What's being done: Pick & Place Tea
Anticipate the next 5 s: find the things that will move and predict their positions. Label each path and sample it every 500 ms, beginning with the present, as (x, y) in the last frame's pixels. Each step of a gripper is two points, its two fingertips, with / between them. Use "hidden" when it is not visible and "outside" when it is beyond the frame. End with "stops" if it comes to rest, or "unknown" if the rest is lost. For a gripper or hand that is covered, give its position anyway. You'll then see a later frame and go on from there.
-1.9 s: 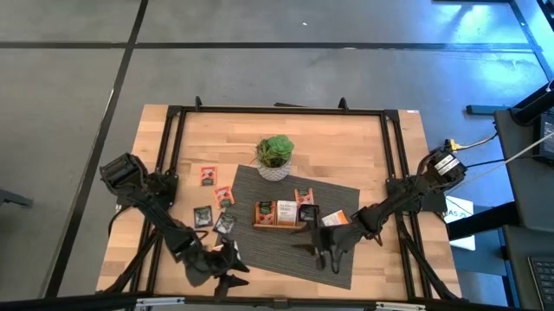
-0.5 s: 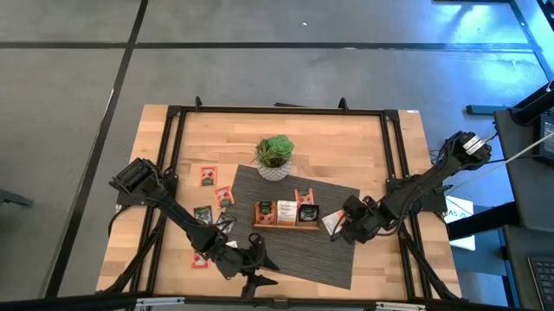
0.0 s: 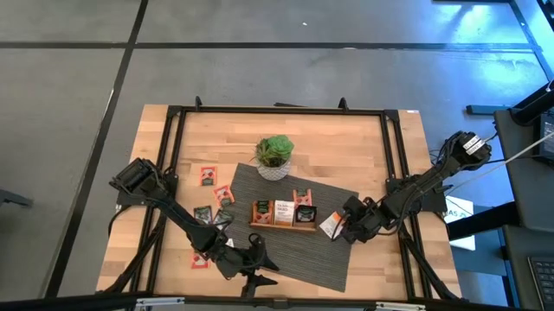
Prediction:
white and orange tea packet: (332, 225) (332, 225) (332, 225) (326, 223) (319, 222) (314, 220) (312, 217) (306, 218) (304, 219) (299, 240) (290, 254)
robot's left gripper: (279, 271)/(278, 283) (280, 271)/(278, 283) (279, 270)/(277, 282) (281, 266)/(280, 279) (288, 246)/(290, 259) (302, 227)/(304, 240) (299, 219)/(303, 232) (300, 216)/(304, 227) (301, 220)/(301, 221) (290, 236)/(291, 237) (279, 258)/(279, 258)
robot's right gripper: (342, 225)/(347, 219) (341, 224)/(344, 219) (341, 223)/(342, 221) (344, 218)/(344, 217) (331, 215)/(331, 215) (316, 216)/(317, 215) (319, 212)/(319, 212) (313, 215)/(313, 214) (309, 221)/(310, 219) (320, 245)/(321, 230) (307, 255)/(305, 241)

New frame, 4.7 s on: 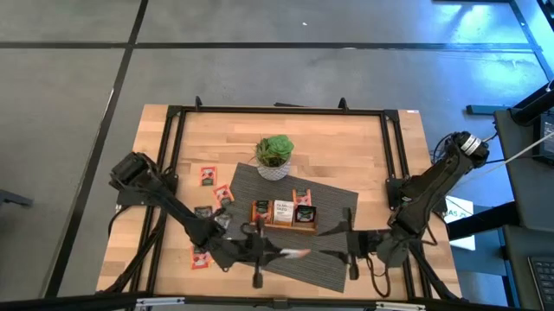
white and orange tea packet: (295, 253) (286, 255) (280, 256) (282, 257) (283, 257) (283, 235) (283, 225) (284, 220) (284, 214) stops
robot's left gripper: (289, 253)/(289, 253) (277, 258)/(277, 258) (278, 257)/(278, 257) (281, 258)/(281, 258) (281, 257)/(280, 258) (264, 242)/(264, 250) (259, 244)/(259, 252) (259, 244)/(259, 252) (259, 244)/(259, 252) (259, 246)/(258, 254) (249, 254)/(248, 261)
robot's right gripper: (320, 251)/(318, 236) (299, 252)/(297, 240) (287, 256)/(285, 246) (282, 254)/(281, 245) (281, 250)/(281, 249) (282, 233)/(282, 233) (284, 209)/(284, 209) (286, 213)/(286, 213) (289, 211)/(289, 211) (286, 220)/(287, 218) (289, 221)/(293, 212)

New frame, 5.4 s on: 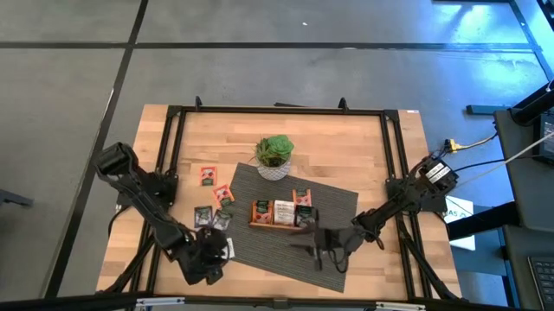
white and orange tea packet: (221, 251) (223, 254) (237, 264) (241, 267) (242, 266) (243, 265) (242, 262) (242, 260) stops
robot's left gripper: (226, 255)/(227, 262) (223, 260)/(225, 266) (236, 269)/(237, 275) (238, 273)/(238, 279) (239, 273)/(238, 279) (241, 270)/(241, 276) (241, 269)/(241, 276) (243, 264)/(243, 271) stops
robot's right gripper: (289, 245)/(288, 235) (281, 254)/(280, 244) (262, 260)/(262, 250) (248, 268)/(248, 259) (249, 262)/(250, 254) (251, 264)/(253, 256) (249, 259)/(251, 251) (250, 263)/(253, 256) (252, 264)/(255, 257) (250, 264)/(253, 258) (250, 258)/(250, 258)

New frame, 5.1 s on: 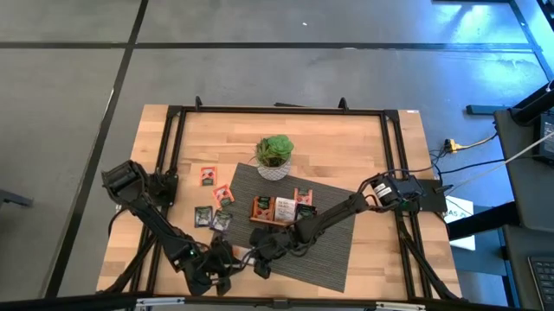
white and orange tea packet: (243, 256) (262, 265) (273, 267) (271, 258) (272, 261) (272, 259) (269, 261) (267, 261) (267, 262) (270, 266) (273, 270)
robot's left gripper: (242, 264)/(243, 270) (250, 267)/(249, 274) (264, 261)/(263, 269) (264, 258)/(263, 264) (267, 259)/(266, 266) (266, 255)/(265, 262) (266, 253)/(265, 261) (264, 259)/(264, 259) (259, 261)/(259, 261) (261, 272)/(261, 272) (261, 269)/(261, 269)
robot's right gripper: (250, 257)/(250, 257) (278, 261)/(278, 261) (281, 266)/(281, 266) (279, 259)/(279, 259) (280, 261)/(280, 261) (280, 262)/(280, 261) (278, 263)/(278, 262) (276, 261)/(276, 261) (291, 261)/(290, 252) (289, 277)/(288, 268) (288, 277)/(285, 266)

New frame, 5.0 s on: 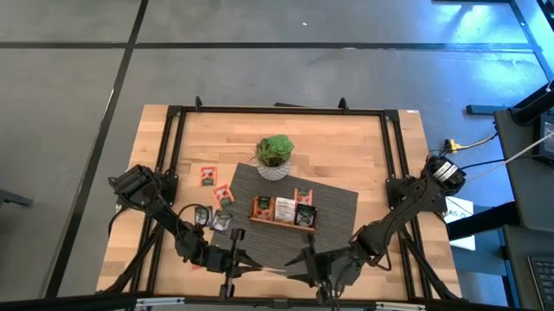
white and orange tea packet: (273, 270) (271, 271) (270, 268) (276, 251) (284, 218) (286, 210) stops
robot's left gripper: (261, 269)/(261, 269) (260, 270)/(260, 270) (260, 270)/(260, 270) (255, 259)/(256, 266) (240, 241)/(243, 249) (244, 237)/(247, 245) (263, 244)/(264, 254) (275, 254)/(274, 263) (275, 256)/(273, 265) (273, 264)/(271, 272) (244, 256)/(244, 264)
robot's right gripper: (288, 277)/(285, 266) (283, 278)/(280, 262) (279, 270)/(278, 264) (283, 254)/(283, 254) (290, 219)/(290, 219) (292, 217)/(292, 217) (295, 215)/(295, 215) (293, 216)/(294, 216) (292, 215)/(292, 215) (292, 213)/(293, 211) (290, 215)/(292, 206)

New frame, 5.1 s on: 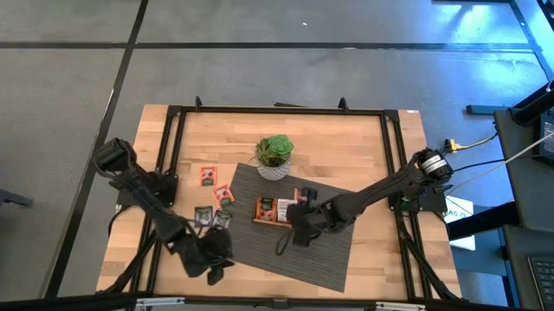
red tea packet: hidden (200, 257) (202, 269) (216, 276) (229, 270) (235, 270) (242, 267) (249, 265) (255, 263) stops
robot's left gripper: (234, 258)/(235, 265) (203, 268)/(206, 274) (197, 268)/(201, 274) (213, 281)/(215, 288) (226, 274)/(228, 282) (232, 272)/(233, 280) (236, 269)/(237, 277) (244, 270)/(244, 278) (249, 267)/(249, 275) (250, 266)/(251, 274) (251, 263)/(252, 271)
robot's right gripper: (289, 219)/(290, 210) (272, 234)/(273, 225) (270, 234)/(271, 225) (262, 241)/(263, 232) (254, 262)/(254, 252) (250, 279)/(246, 264) (251, 261)/(254, 250) (261, 257)/(265, 249) (265, 259)/(269, 251) (263, 261)/(268, 253) (260, 259)/(265, 252)

